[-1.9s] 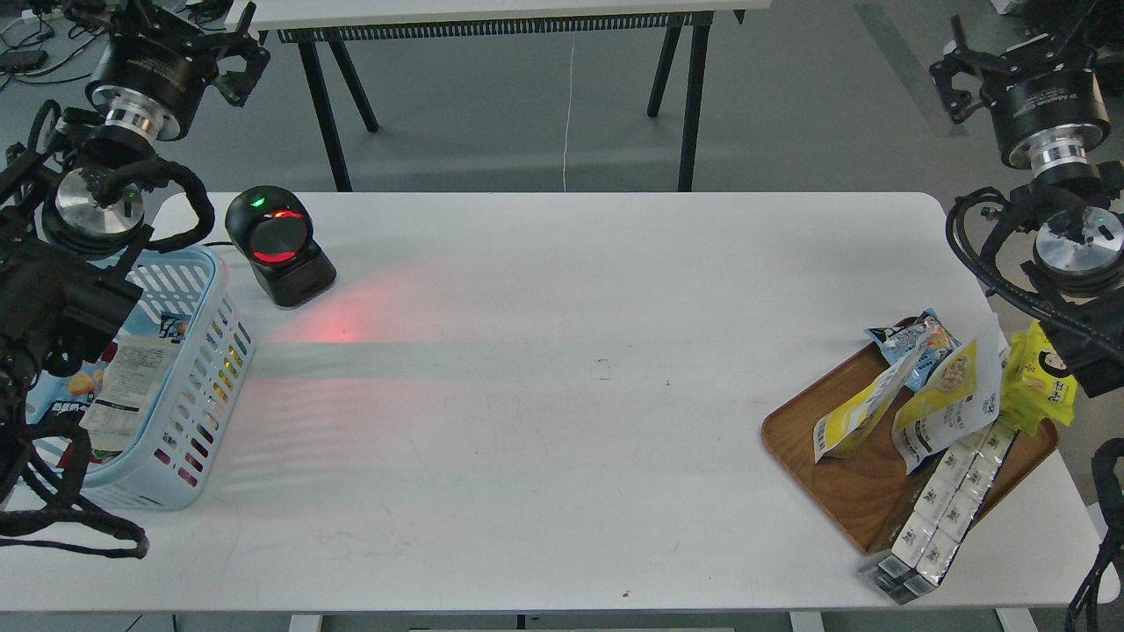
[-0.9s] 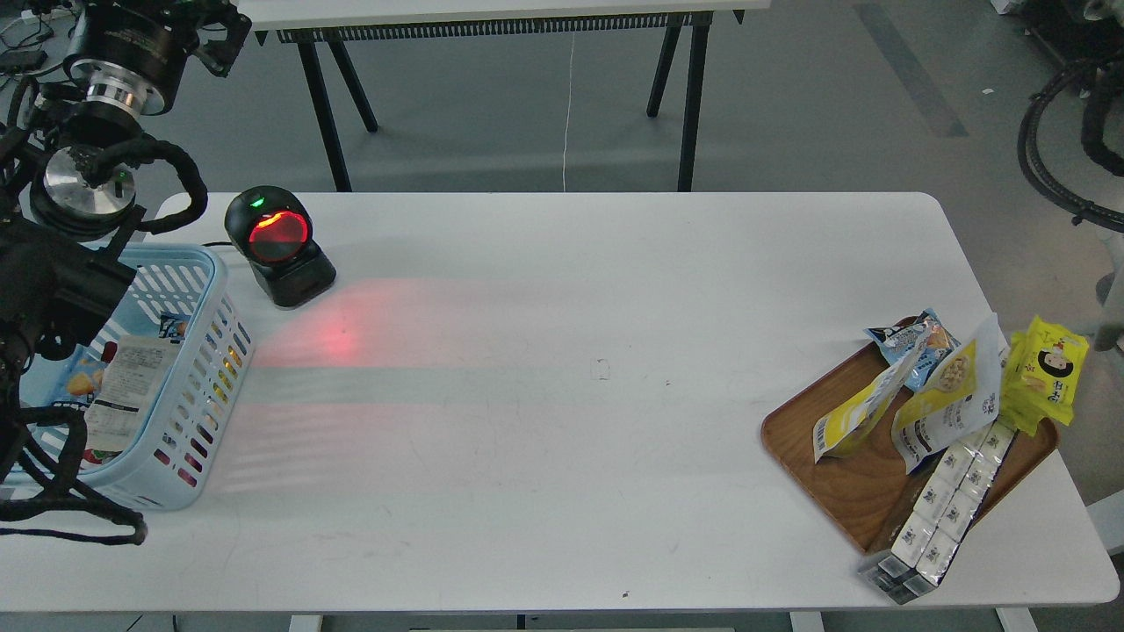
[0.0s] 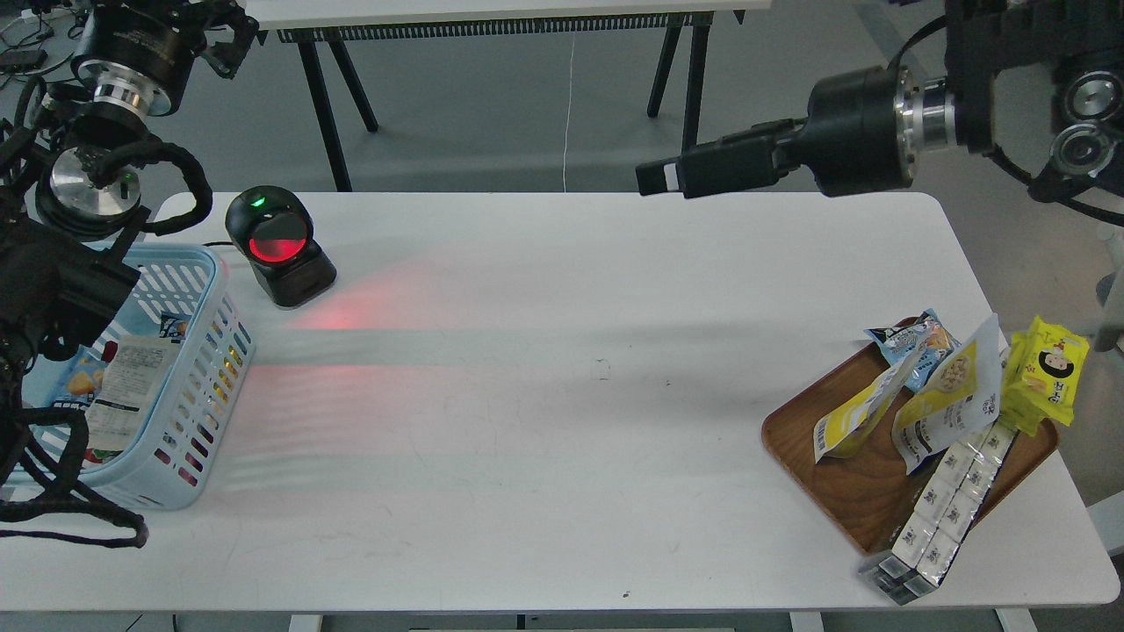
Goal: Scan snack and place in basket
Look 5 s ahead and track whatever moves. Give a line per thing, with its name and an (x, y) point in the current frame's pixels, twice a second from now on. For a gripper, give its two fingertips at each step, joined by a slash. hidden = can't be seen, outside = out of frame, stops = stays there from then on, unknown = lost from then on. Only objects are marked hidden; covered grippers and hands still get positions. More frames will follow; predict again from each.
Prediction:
yellow and white snack pouch: (866, 406) (866, 406) (866, 406) (866, 406) (869, 403) (865, 399) (857, 382) (837, 357) (756, 277) (671, 286) (600, 331)
robot's left gripper: outside outside outside outside outside/(241, 2) outside/(237, 6) outside/(233, 8) stops
robot's right gripper: (651, 147)/(700, 140) (693, 418)/(706, 340) (825, 432)/(826, 353) (864, 441)/(870, 366) (882, 417)/(891, 357) (885, 391)/(892, 359) (882, 369)/(882, 368) (870, 348)/(870, 348) (814, 258)/(814, 258) (686, 288)/(686, 288) (602, 321)/(602, 321)

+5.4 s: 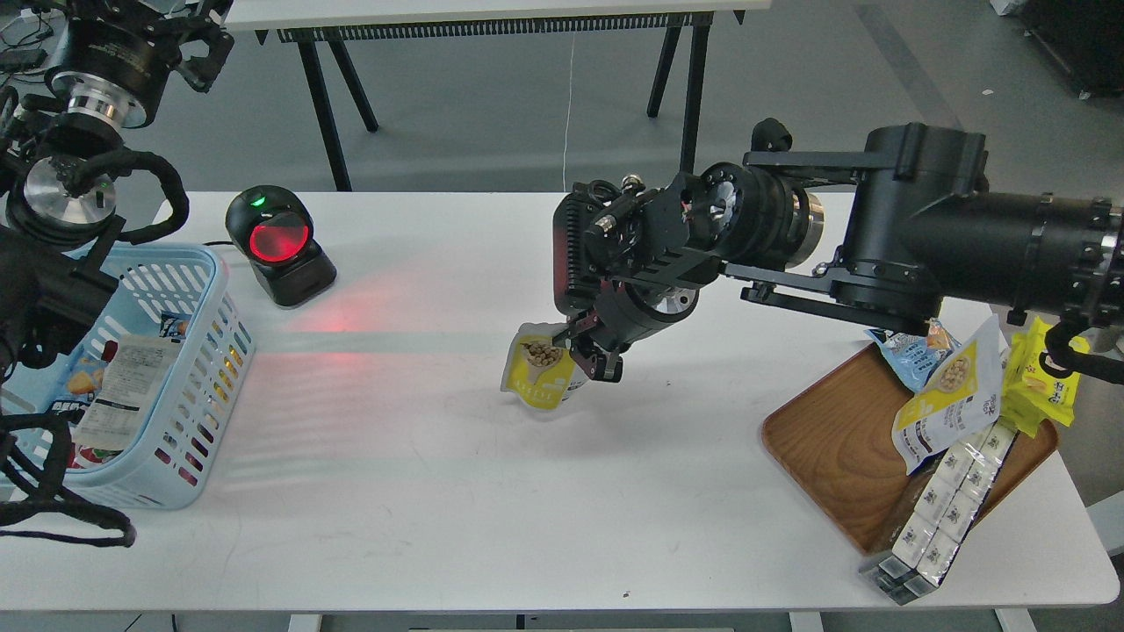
yellow and white snack pouch: (546, 365) (556, 365) (570, 365) (581, 365) stops
robot's left gripper: outside/(226, 4) outside/(227, 5) outside/(225, 4) outside outside outside outside (643, 159)/(588, 129) (610, 341)/(587, 272) (593, 358)/(574, 304) (582, 342)/(575, 323)
robot's right gripper: (572, 334)/(572, 334) (568, 348)/(568, 346) (567, 351)/(566, 337) (587, 329)/(590, 257) (579, 213)/(620, 158) outside/(745, 15) outside/(864, 34) outside/(944, 38) (992, 37)/(908, 96) stops

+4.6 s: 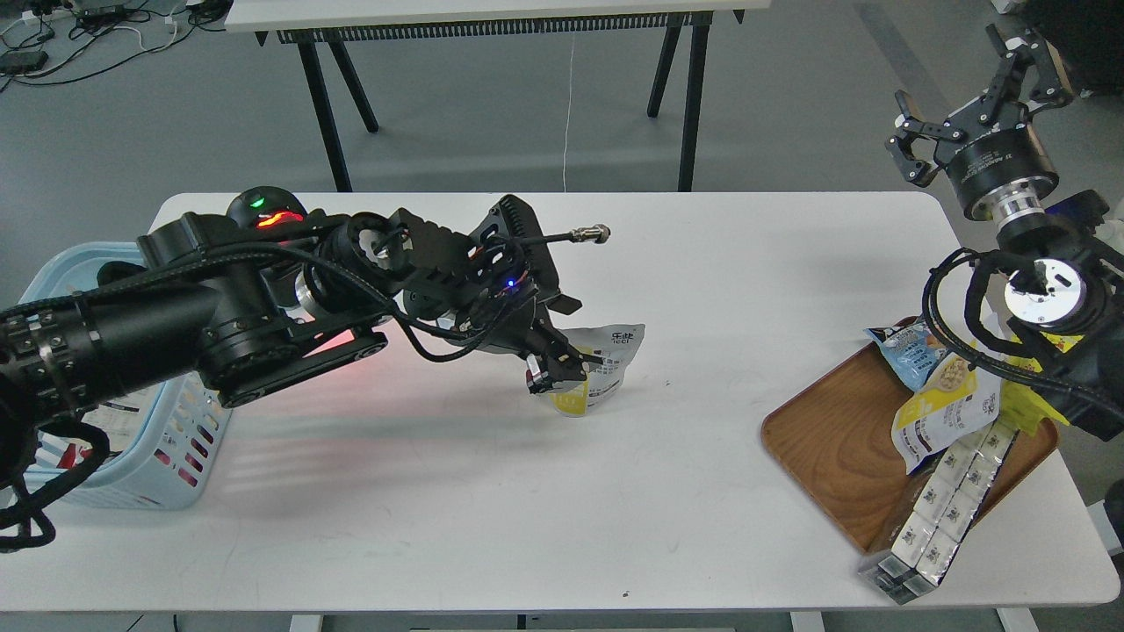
yellow and white snack pouch: (581, 365) (584, 359) (575, 338) (511, 308) (413, 280) (356, 272) (362, 271) (372, 273) (377, 253) (380, 256) (318, 236)
robot's left gripper: (593, 359)/(577, 314) (580, 336)/(577, 327) (584, 340)/(584, 340) (492, 286)/(492, 286) (395, 259)/(395, 259) (347, 255)/(347, 255) (350, 255)/(350, 255) (364, 255)/(364, 255) (366, 237)/(366, 237) (372, 236)/(372, 236) (339, 214)/(339, 214)

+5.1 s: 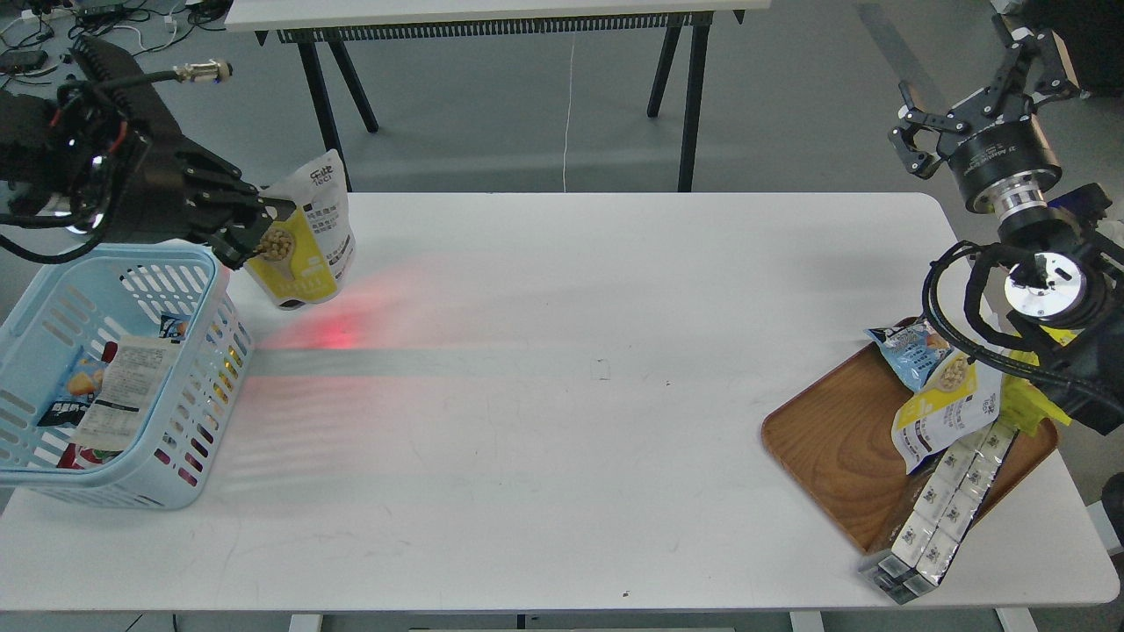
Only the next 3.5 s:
yellow and white snack pouch: (300, 230) (131, 222) (53, 260) (75, 279) (147, 319) stops
robot's left gripper: (310, 210)/(310, 210) (119, 188)/(119, 188) (20, 231)/(20, 231) (45, 257)/(43, 255) (106, 258)/(52, 229) outside/(95, 9) outside outside
robot's right gripper: (994, 24)/(907, 84) (993, 27)/(907, 86) (997, 24)/(910, 82) (998, 23)/(911, 82) (1000, 24)/(912, 83) outside/(926, 60) outside/(948, 15) outside/(945, 12)

